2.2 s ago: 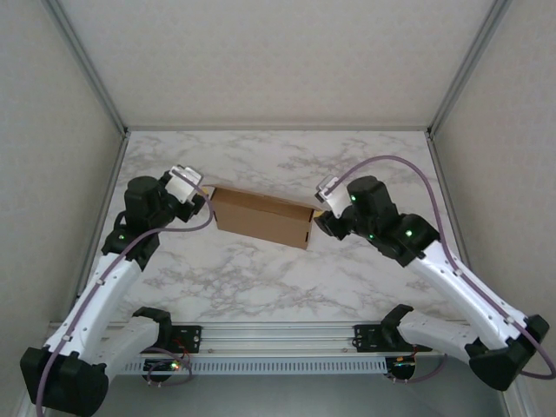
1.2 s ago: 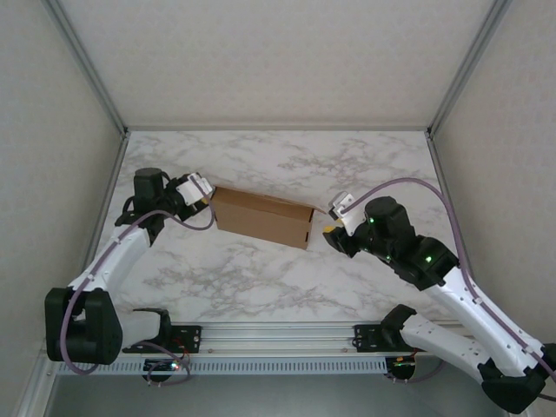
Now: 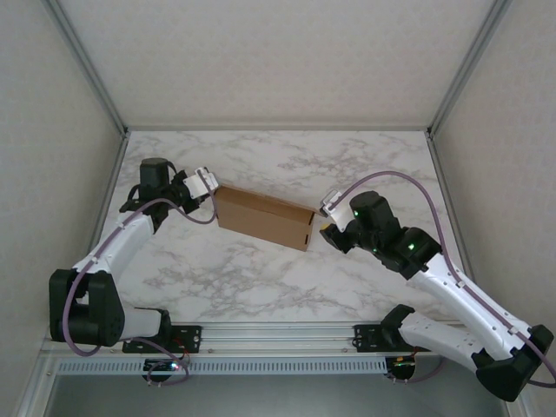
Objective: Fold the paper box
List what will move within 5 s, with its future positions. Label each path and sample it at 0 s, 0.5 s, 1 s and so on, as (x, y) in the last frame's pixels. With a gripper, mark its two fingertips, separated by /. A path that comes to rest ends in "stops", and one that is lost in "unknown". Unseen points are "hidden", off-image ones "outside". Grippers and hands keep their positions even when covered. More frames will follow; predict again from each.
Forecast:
brown cardboard box: (264, 217) (265, 215) (266, 216) (267, 217) (268, 212) (269, 204) (269, 196) stops
robot's left gripper: (209, 182)/(211, 187) (210, 184)/(211, 184) (212, 185)/(212, 185) (212, 188)/(212, 188) (212, 188)/(212, 188) (218, 190)/(218, 190) (221, 176)/(222, 176) (223, 178)/(223, 178) stops
robot's right gripper: (324, 227)/(332, 219) (325, 222)/(334, 212) (319, 216)/(325, 209) (326, 213)/(331, 207) (326, 213)/(327, 212) (324, 205)/(324, 205) (321, 194)/(322, 194) stops

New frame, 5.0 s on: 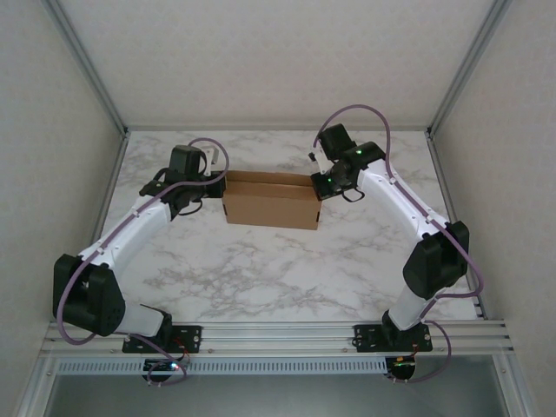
brown cardboard box: (272, 200) (270, 200) (268, 201) (268, 202) (267, 202) (266, 202) (266, 203) (266, 204) (266, 205) (267, 208) (269, 211)
robot's left gripper: (222, 181)/(222, 181) (219, 182)/(219, 182) (218, 182)/(218, 182) (217, 184)/(218, 184) (217, 185)/(217, 185) (215, 185)/(215, 185) (215, 185)/(215, 185) (214, 185)/(215, 185) (214, 190)/(214, 190) (214, 197)/(215, 197) (216, 202)/(216, 202)

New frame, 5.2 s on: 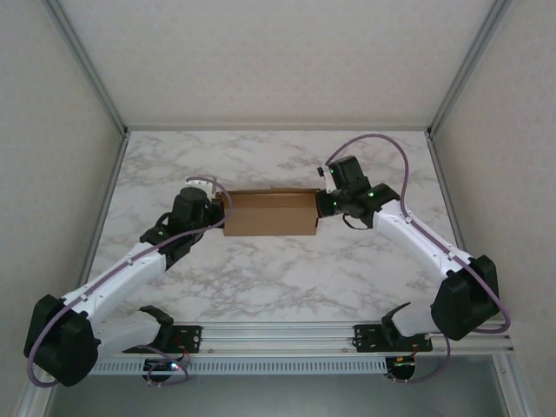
robot's right gripper: (320, 202)/(321, 202) (315, 200)/(328, 197) (298, 174)/(298, 174) (295, 190)/(295, 190) (294, 193)/(294, 193) (294, 196)/(294, 196) (294, 197)/(294, 197) (294, 198)/(294, 198) (294, 198)/(294, 198) (315, 191)/(317, 191) (316, 194)/(317, 194)

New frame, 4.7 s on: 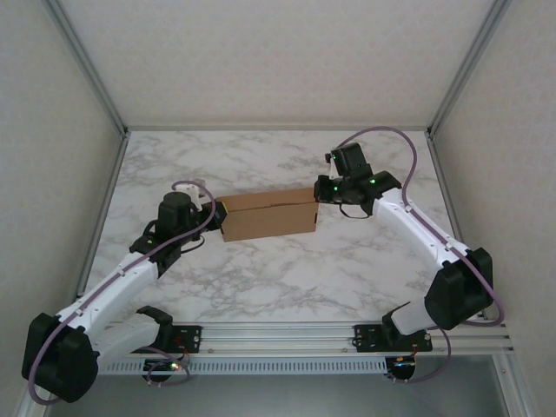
brown cardboard box: (268, 214) (268, 216) (267, 217) (266, 220) (268, 228) (268, 228) (271, 216) (274, 205) (275, 198) stops
robot's left gripper: (223, 206)/(223, 206) (223, 206)/(223, 206) (223, 203)/(223, 203) (220, 218)/(220, 218) (218, 248)/(224, 244) (213, 229)/(228, 222) (230, 205)/(241, 200) (225, 203)/(249, 193) (160, 168)/(190, 158) (141, 209)/(171, 198) (148, 203)/(177, 195)
robot's right gripper: (317, 192)/(319, 192) (316, 194)/(317, 195) (316, 194)/(316, 194) (317, 219)/(317, 219) (318, 240)/(323, 240) (311, 229)/(324, 230) (314, 206)/(322, 208) (312, 200)/(327, 204) (332, 164)/(362, 164) (339, 196)/(369, 190) (358, 208)/(385, 207)

